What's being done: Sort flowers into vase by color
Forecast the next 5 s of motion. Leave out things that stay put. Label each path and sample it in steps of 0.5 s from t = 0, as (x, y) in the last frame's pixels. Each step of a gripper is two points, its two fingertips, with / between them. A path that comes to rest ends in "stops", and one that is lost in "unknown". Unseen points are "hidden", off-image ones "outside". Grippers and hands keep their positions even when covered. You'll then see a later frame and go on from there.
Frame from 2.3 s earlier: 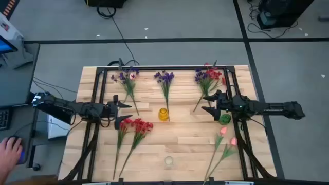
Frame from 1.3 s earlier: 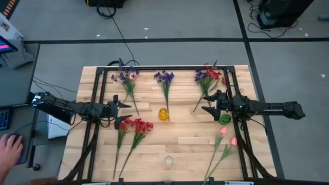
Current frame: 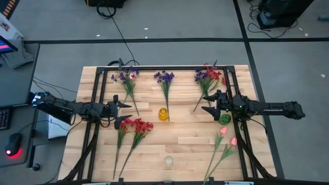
robot's left gripper: (132, 107)/(133, 116) (132, 107)/(133, 116) (132, 107)/(133, 116) (132, 107)/(133, 116) (132, 107)/(133, 116) (132, 107)/(133, 116) (132, 106)/(133, 115) (132, 106)/(133, 115) (132, 106)/(133, 115) (132, 104)/(132, 112) (129, 98)/(128, 102)

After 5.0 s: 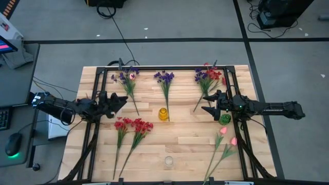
purple flower bunch: (127, 87) (127, 87) (127, 87) (127, 87) (127, 87) (127, 87) (127, 87) (128, 87) (134, 83) (150, 71) (170, 59)
robot's left gripper: (129, 98)/(128, 102) (121, 84)/(125, 87) (133, 87)/(139, 87) (131, 91)/(136, 90) (127, 91)/(132, 90) (129, 96)/(135, 94) (130, 99)/(135, 98) (131, 100)/(135, 99) (135, 98)/(135, 98) (147, 83)/(147, 83) (161, 75)/(161, 75)
robot's right gripper: (201, 107)/(203, 98) (201, 107)/(203, 98) (201, 107)/(203, 98) (203, 101)/(203, 96) (218, 84)/(211, 83) (220, 80)/(214, 78) (217, 79)/(212, 77) (217, 78)/(213, 77) (218, 78)/(213, 76) stops

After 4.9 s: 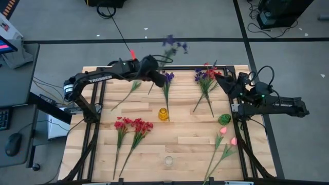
purple flower bunch: (166, 59) (183, 59) (185, 64) (174, 73) (144, 88) (153, 114) (172, 132) (186, 146) (187, 150) (187, 154) (188, 157)
robot's left gripper: (159, 75)/(159, 75) (169, 78)/(169, 78) (168, 83)/(168, 84) (164, 99)/(164, 99) (151, 114)/(150, 114) (155, 133)/(155, 133) (165, 142)/(165, 143) (177, 159)/(177, 160) stops
robot's right gripper: (216, 78)/(214, 74) (212, 79)/(215, 74) (214, 83)/(220, 79) (215, 82)/(220, 80) (214, 82)/(218, 81) (207, 84)/(213, 84) (202, 88)/(208, 87) stops

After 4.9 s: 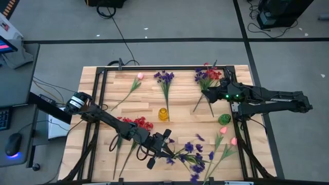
purple flower bunch: (188, 158) (188, 156) (181, 159) (179, 160) stops
robot's left gripper: (176, 158)/(176, 159) (176, 158)/(176, 159) (176, 157)/(174, 162) (176, 154)/(173, 160) (167, 143)/(165, 148) (143, 96)/(148, 103) (137, 90)/(146, 91) (117, 85)/(127, 89) (119, 82)/(128, 87) (127, 86)/(135, 90) (129, 89)/(136, 94)
robot's right gripper: (201, 91)/(207, 88) (201, 89)/(207, 87) (201, 89)/(207, 87) (201, 90)/(207, 87) (201, 91)/(207, 87) (200, 91)/(205, 88) (200, 85)/(203, 82) (203, 74)/(202, 73) (195, 73)/(196, 72) (195, 72)/(197, 71) (197, 72)/(199, 70)

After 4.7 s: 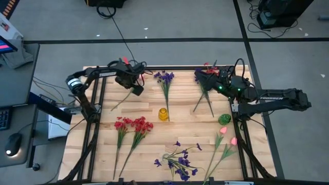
pink tulip: (130, 91) (130, 91) (135, 85) (140, 79) (160, 66) (176, 64) (180, 65) stops
robot's left gripper: (127, 88)/(135, 93) (130, 90)/(136, 95) (133, 92)/(133, 92) (140, 82)/(140, 83) (163, 66)/(163, 66) (179, 67)/(179, 68) (181, 70)/(181, 70) stops
robot's right gripper: (195, 72)/(197, 70) (199, 71)/(200, 69) (199, 71)/(201, 69) (200, 75)/(203, 73) (219, 71)/(226, 67) (223, 75)/(233, 73) (203, 77)/(211, 72) (192, 81)/(196, 75) (193, 71)/(195, 68) (188, 74)/(190, 74) (181, 87)/(182, 82)

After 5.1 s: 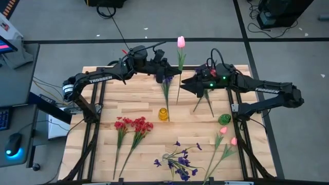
pink tulip: (180, 68) (185, 78) (184, 76) (184, 74) (185, 73) (186, 73) (209, 68) (224, 71) (233, 77) (242, 84) (239, 90)
robot's left gripper: (181, 72)/(181, 72) (185, 81)/(185, 81) (184, 77)/(184, 78) (184, 77)/(184, 77) (184, 78)/(184, 78) (180, 72)/(180, 73) (175, 65)/(175, 66) (164, 66)/(167, 68) (160, 63)/(164, 65) stops
robot's right gripper: (180, 86)/(181, 82) (180, 83)/(180, 81) (180, 86)/(180, 83) (180, 86)/(181, 84) (180, 85)/(180, 85) (183, 85)/(183, 85) (207, 76)/(207, 76) (219, 82)/(219, 82) (229, 88)/(229, 88) (240, 92)/(240, 92) (237, 98)/(237, 98)

